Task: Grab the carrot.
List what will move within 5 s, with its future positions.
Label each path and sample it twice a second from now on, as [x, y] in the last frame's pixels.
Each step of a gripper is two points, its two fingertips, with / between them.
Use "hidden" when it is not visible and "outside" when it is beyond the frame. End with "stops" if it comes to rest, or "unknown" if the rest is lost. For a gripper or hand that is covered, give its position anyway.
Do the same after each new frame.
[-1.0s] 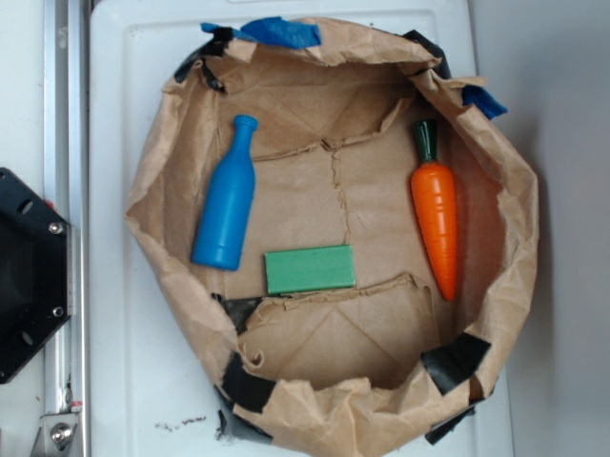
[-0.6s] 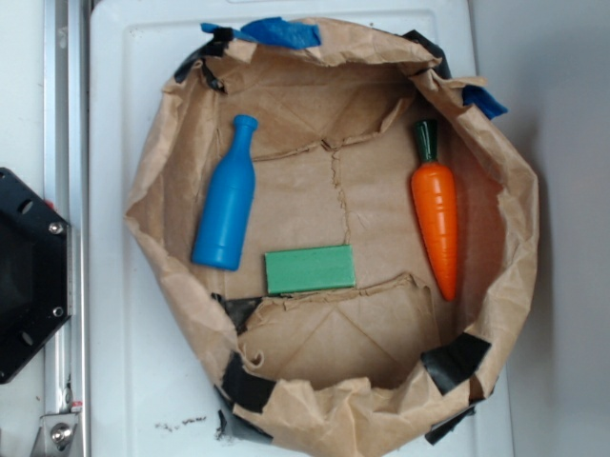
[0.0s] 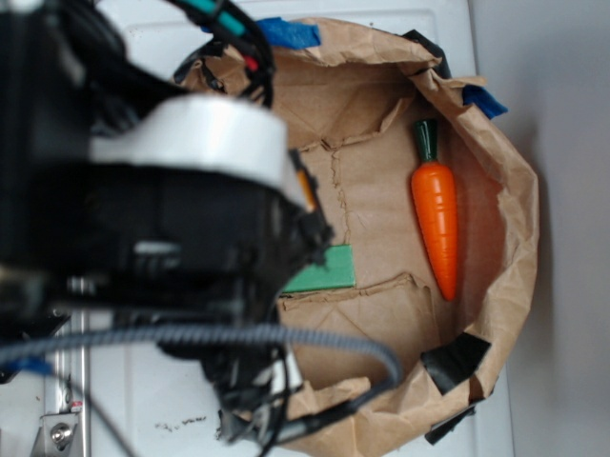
robot's right gripper: [229, 198]/[270, 320] [265, 181]/[337, 262] [268, 184]/[339, 266] [320, 193]/[395, 256] [338, 192]/[409, 246] [353, 185]/[426, 233] [379, 178]/[455, 223] [406, 190]/[483, 230] [407, 185]/[483, 226] [401, 190]/[465, 242] [395, 201]/[457, 255]

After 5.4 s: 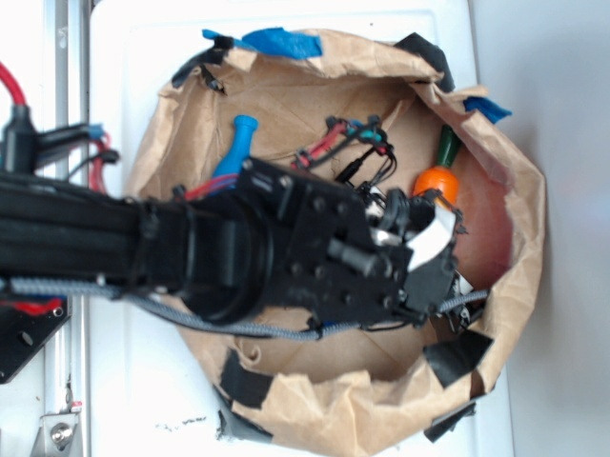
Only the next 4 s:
orange toy carrot: [426, 213] [418, 210] [411, 207] [403, 203] [401, 203] [422, 202] [446, 202] [429, 204] [347, 217]
robot's right gripper: [384, 200]/[445, 256] [362, 192]/[418, 251] [357, 198]/[420, 253] [327, 207]/[387, 259] [348, 206]/[410, 256] [391, 205]/[439, 241] [406, 204]/[448, 235] [389, 205]/[427, 242] [293, 206]/[323, 258]

